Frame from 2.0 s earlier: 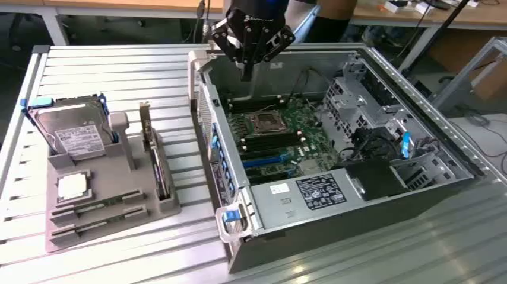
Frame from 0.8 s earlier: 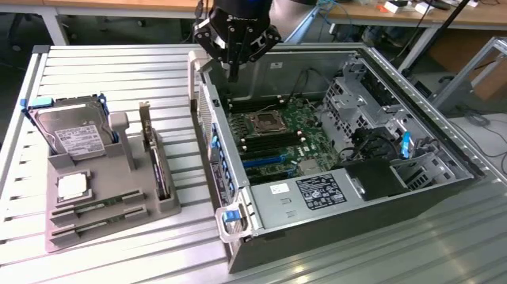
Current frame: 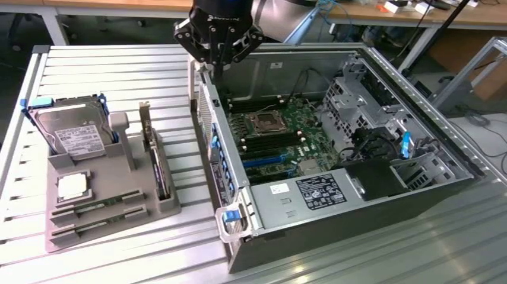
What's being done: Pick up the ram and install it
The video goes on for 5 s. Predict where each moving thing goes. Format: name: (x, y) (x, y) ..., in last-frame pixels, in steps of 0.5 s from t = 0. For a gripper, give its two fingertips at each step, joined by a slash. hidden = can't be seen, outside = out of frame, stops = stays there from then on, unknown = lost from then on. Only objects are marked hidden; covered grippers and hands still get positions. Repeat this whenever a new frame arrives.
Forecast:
gripper: (218, 79)/(218, 79) (211, 80)/(211, 80) (206, 80)/(206, 80) (201, 80)/(201, 80) (198, 81)/(198, 81) (194, 81)/(193, 81) (189, 81)/(189, 81) (186, 81)/(186, 81) (182, 82)/(181, 82) (179, 82)/(178, 82) (176, 82)/(176, 82)

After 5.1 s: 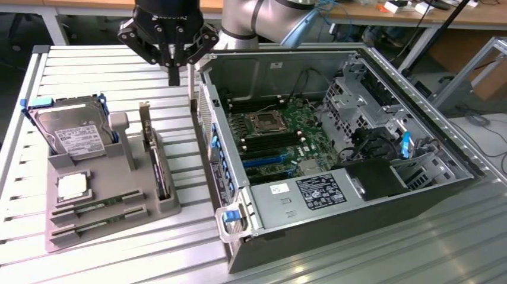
gripper: (176, 82)/(176, 82) (175, 82)/(174, 82) (173, 82)/(173, 82) (170, 82)/(170, 82) (163, 83)/(163, 83) (160, 83)/(160, 83) (158, 83)/(157, 83) (155, 84)/(155, 84) (149, 84)/(149, 84) (141, 85)/(141, 85) (134, 85)/(134, 85)

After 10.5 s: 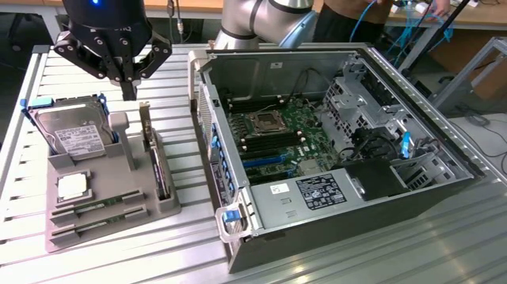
gripper: (133, 96)/(133, 96) (133, 98)/(133, 98) (133, 98)/(133, 98) (133, 100)/(133, 100) (133, 101)/(133, 101) (133, 103)/(133, 103) (133, 105)/(133, 105) (133, 106)/(133, 106) (133, 108)/(133, 108) stops

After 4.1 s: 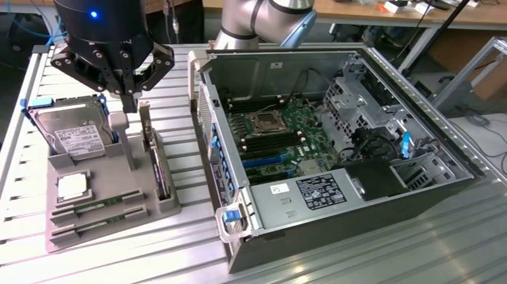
gripper: (133, 109)/(133, 109) (133, 110)/(133, 110) (133, 112)/(133, 112) (134, 114)/(133, 114) (134, 115)/(134, 115) (134, 118)/(134, 118) stops

